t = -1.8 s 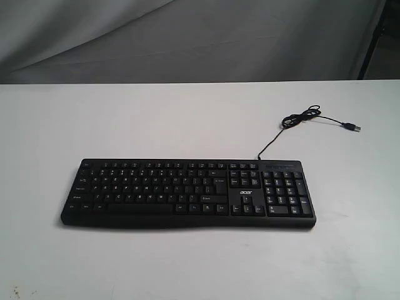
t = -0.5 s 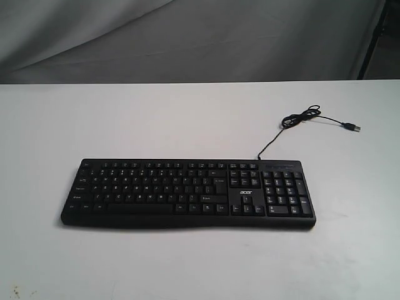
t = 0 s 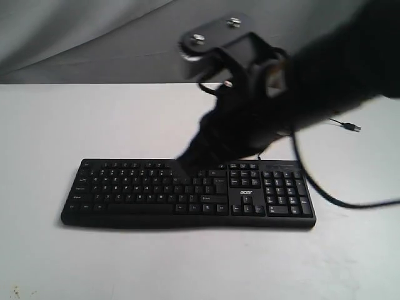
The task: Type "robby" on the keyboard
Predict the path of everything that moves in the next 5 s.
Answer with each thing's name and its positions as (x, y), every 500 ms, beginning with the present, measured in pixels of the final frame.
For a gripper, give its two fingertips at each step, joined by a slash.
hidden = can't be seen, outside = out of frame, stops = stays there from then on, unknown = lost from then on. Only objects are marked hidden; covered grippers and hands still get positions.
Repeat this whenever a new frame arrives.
robot's right gripper: (200, 151)/(200, 151) (107, 144)/(107, 144) (115, 171)/(115, 171) (122, 172)/(122, 172) (123, 176)/(123, 176) (124, 176)/(124, 176) (124, 178)/(124, 178) (161, 159)/(161, 159) (175, 169)/(175, 169) (173, 176)/(173, 176) (172, 174)/(172, 174)

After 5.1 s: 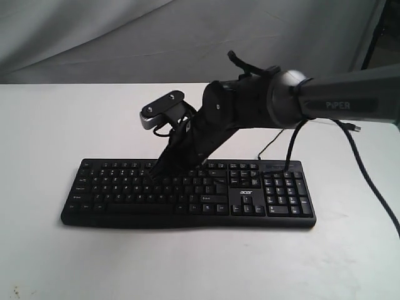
robot's right gripper: (168, 169)/(168, 169) (130, 194)/(130, 194) (133, 193)/(133, 193) (136, 195)/(136, 195) (137, 195)/(137, 195) (139, 190)/(139, 190) (142, 166)/(142, 166) (142, 172)/(142, 172) (143, 179)/(143, 179) (151, 150)/(151, 150) (241, 167)/(241, 167)

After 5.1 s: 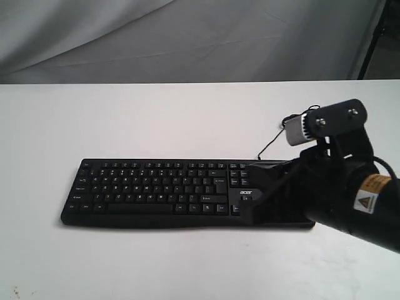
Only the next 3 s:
robot's right gripper: (249, 171)/(249, 171) (359, 176)/(359, 176) outside outside outside stops

